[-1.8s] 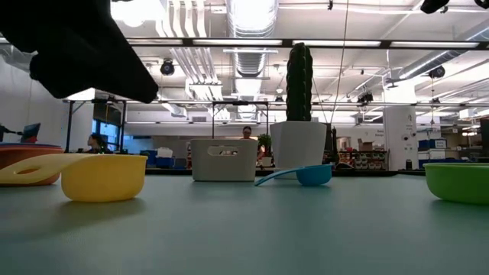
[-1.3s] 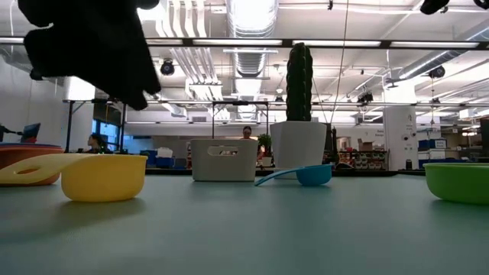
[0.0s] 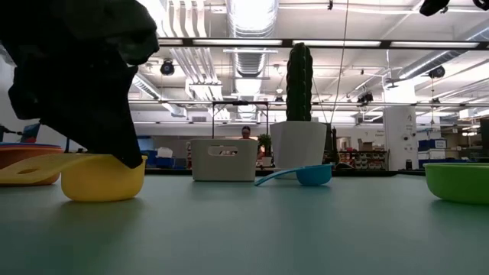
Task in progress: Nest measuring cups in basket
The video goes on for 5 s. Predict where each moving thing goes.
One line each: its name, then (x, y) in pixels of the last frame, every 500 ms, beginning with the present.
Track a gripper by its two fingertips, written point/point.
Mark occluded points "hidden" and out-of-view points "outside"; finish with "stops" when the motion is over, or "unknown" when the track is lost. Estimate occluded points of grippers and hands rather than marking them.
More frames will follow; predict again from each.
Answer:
yellow measuring cup: (90, 175) (99, 174) (93, 118) (59, 98) (27, 121) (18, 131) (17, 139) (17, 148) (17, 154) stops
robot's left gripper: (128, 167)/(136, 165) (133, 166)/(133, 166) (116, 117)/(116, 117) (84, 84)/(84, 84) (45, 117)/(46, 117) (37, 128)/(37, 128) (35, 132)/(36, 132) (34, 131)/(38, 132) (55, 111)/(61, 110) (113, 74)/(115, 69) (108, 96)/(110, 93)

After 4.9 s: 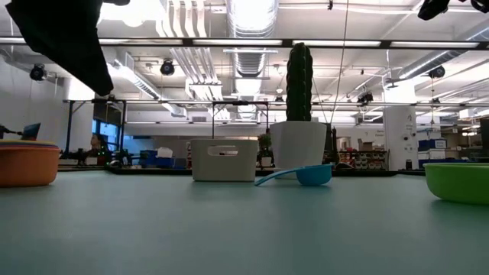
robot's left gripper: (107, 94)/(109, 91) (108, 98)/(110, 94) (109, 98)/(111, 95) (110, 99)/(112, 96) (126, 87)/(125, 84) (195, 33)/(194, 32) (203, 67)/(203, 66) (206, 68)/(206, 68) (211, 70)/(211, 70) stops
robot's right gripper: outside outside outside outside outside outside outside outside (402, 16)/(401, 17) (435, 30)/(433, 31) (460, 61)/(458, 62)

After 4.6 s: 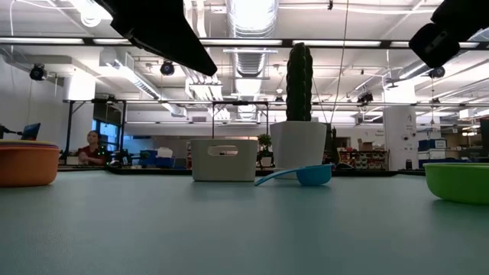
green measuring cup: (471, 183) (471, 183) (471, 183) (471, 183) (471, 183) (471, 183) (466, 175) (453, 157) (335, 100) (258, 88) (234, 91)
robot's left gripper: (213, 71)/(214, 71) (214, 71)/(214, 71) (215, 71)/(215, 71) (214, 72)/(214, 72) (215, 67)/(215, 67) (225, 42)/(225, 42) (211, 28)/(210, 28) (175, 15)/(175, 15) (154, 24)/(154, 23) (157, 35)/(157, 35) (164, 26)/(164, 25)
robot's right gripper: (437, 34)/(436, 35) (466, 72)/(464, 73) (468, 83)/(467, 84) outside/(487, 91) (477, 123)/(476, 125) (485, 162)/(475, 165) (470, 179)/(466, 179) (441, 160)/(441, 160) (315, 105)/(315, 105) (256, 84)/(256, 84) (244, 91)/(244, 91)

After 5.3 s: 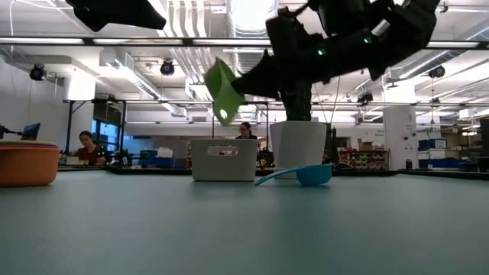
green measuring cup: (224, 91) (209, 82) (180, 79) (151, 77) (125, 80) (107, 89) (102, 102) (155, 76) (174, 71) (180, 74) (188, 78)
robot's left gripper: (164, 26)/(164, 25) (165, 26)/(165, 25) (158, 17)/(158, 17) outside outside outside outside outside outside (142, 18)/(151, 11) (168, 43)/(179, 41)
robot's right gripper: (233, 82)/(233, 82) (222, 75)/(222, 75) (215, 81)/(216, 81) (181, 73)/(181, 73) (138, 73)/(138, 73) (105, 88)/(105, 88) (135, 80)/(135, 80) (183, 60)/(183, 60) (200, 59)/(200, 59) (201, 57)/(201, 57) (209, 59)/(209, 59)

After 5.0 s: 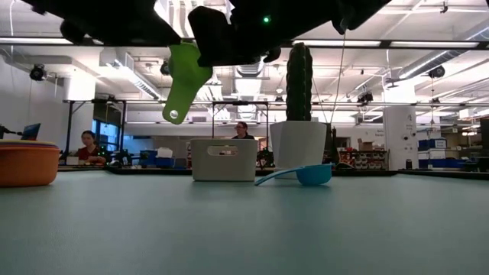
green measuring cup: (188, 78) (190, 84) (194, 87) (189, 78) (127, 75) (65, 89) (34, 106) (27, 122) (21, 138) (17, 149) (17, 150)
robot's left gripper: (168, 43)/(179, 41) (178, 56)/(181, 55) (182, 59)/(182, 59) (179, 47)/(179, 47) (134, 53)/(134, 53) (63, 77)/(63, 77) (38, 92)/(38, 92) (33, 99)/(33, 99) (28, 102)/(30, 103) (66, 98)/(68, 96) (4, 152)/(4, 152)
robot's right gripper: (209, 59)/(209, 59) (210, 61)/(210, 61) (206, 59)/(209, 59) (204, 51)/(216, 51) (232, 12)/(243, 17) (266, 25)/(273, 32) (275, 16)/(281, 27) stops

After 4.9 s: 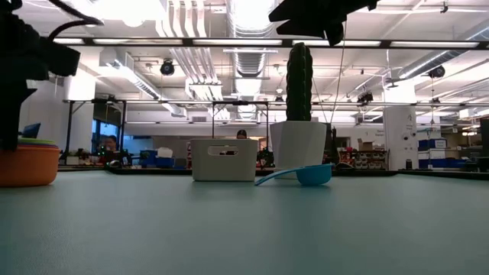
robot's left gripper: (8, 150)/(8, 150) outside outside outside (149, 43)/(149, 43) (244, 80)/(244, 80) (289, 130)/(290, 130) (288, 150)/(295, 155) (285, 155)/(293, 160) (289, 166)/(297, 173) (290, 169)/(296, 174)
robot's right gripper: (274, 15)/(280, 25) (274, 16)/(281, 25) (274, 16)/(281, 26) (275, 17)/(281, 25) (290, 4)/(294, 12) outside outside outside outside stops

